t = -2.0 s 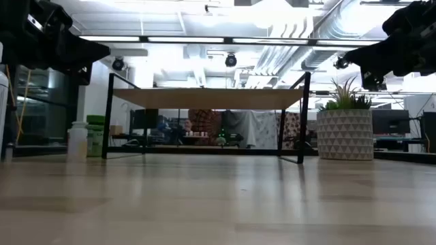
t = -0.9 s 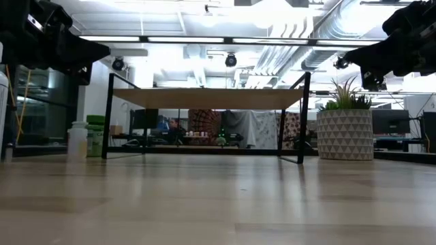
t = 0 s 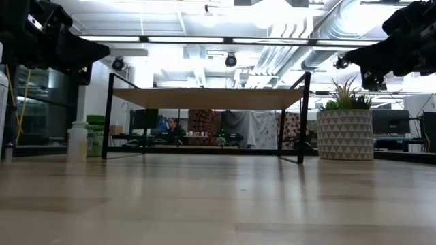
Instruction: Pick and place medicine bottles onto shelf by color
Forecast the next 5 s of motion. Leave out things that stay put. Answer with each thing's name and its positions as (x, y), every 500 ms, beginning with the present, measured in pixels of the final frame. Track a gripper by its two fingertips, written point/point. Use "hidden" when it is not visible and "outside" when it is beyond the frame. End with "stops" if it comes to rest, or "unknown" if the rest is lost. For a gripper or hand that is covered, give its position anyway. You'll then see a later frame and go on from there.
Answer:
robot's right gripper: (345, 58)/(345, 58) (345, 58)/(345, 58) (345, 58)/(345, 58) (345, 58)/(345, 58) (345, 58)/(345, 58) (343, 58)/(343, 58) outside outside/(323, 17) (419, 22)/(431, 44) outside outside

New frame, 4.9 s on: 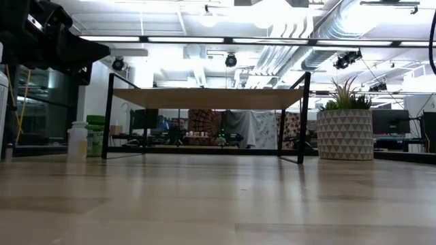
wooden shelf with black frame: (206, 117) (206, 117) (206, 117) (206, 117) (206, 117) (206, 117) (206, 117) (208, 117) (213, 117) (218, 117) (219, 117)
white bottle with pale label: hidden hidden hidden hidden (336, 3) (306, 27) (261, 63) (267, 76) (280, 76) (292, 76) (292, 78)
robot's right gripper: outside outside outside outside outside outside/(285, 4) (256, 50)/(265, 54) (263, 64)/(274, 67) (274, 59)/(284, 63) (291, 64)/(301, 66) (288, 71)/(300, 72)

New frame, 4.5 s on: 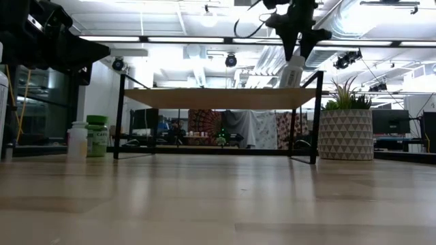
robot's left gripper: (110, 52)/(110, 51) (110, 52)/(110, 51) (110, 52)/(110, 51) (110, 52)/(110, 51) (110, 52)/(110, 51) (110, 52)/(110, 51) (110, 52)/(110, 51) (110, 52)/(110, 51) (110, 52)/(110, 51) (111, 48)/(111, 48) (94, 4)/outside
robot's right gripper: (291, 62)/(301, 65) (288, 71)/(300, 72) (286, 71)/(297, 73) (286, 71)/(296, 73) (285, 70)/(296, 73) (285, 70)/(296, 73) (285, 58)/(300, 62) (310, 8)/(313, 29) outside/(306, 22) (312, 10)/(305, 35) outside/(299, 21)

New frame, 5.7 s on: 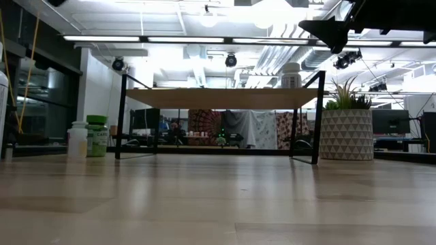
white bottle with red label: (1, 106) (1, 106) hidden hidden (60, 76) (177, 22) (175, 61) (171, 72) stops
robot's left gripper: outside (7, 46)/outside outside outside (69, 13)/outside outside (177, 49)/(185, 45) (170, 58)/(179, 56) (169, 59)/(179, 57) (168, 59)/(180, 57) (173, 21)/(187, 16)

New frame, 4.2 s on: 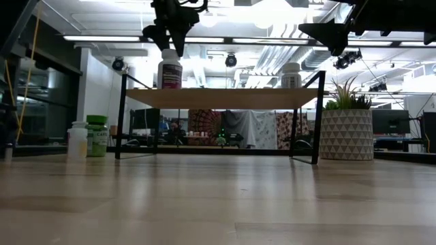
robot's left gripper: (169, 59)/(180, 57) (167, 49)/(179, 49) (182, 5)/outside outside outside outside stops
robot's right gripper: outside/(298, 27) outside/(298, 27) outside/(298, 27) outside/(298, 28) outside/(298, 28) (343, 7)/(335, 47) outside outside outside outside outside

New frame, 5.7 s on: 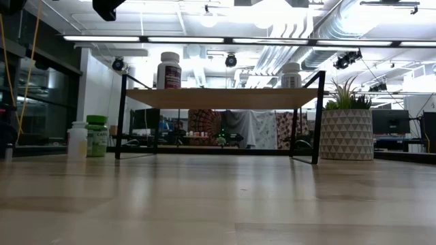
white bottle with blue label: hidden hidden (292, 43) (294, 50) (297, 59) (300, 68) (298, 68) (297, 72) (298, 76) stops
robot's right gripper: outside outside (300, 27)/(305, 31) (305, 52)/(312, 55) (304, 56)/(312, 59) (304, 58)/(312, 61) (300, 58)/(308, 62) (300, 62)/(309, 65) (299, 67)/(308, 70) stops

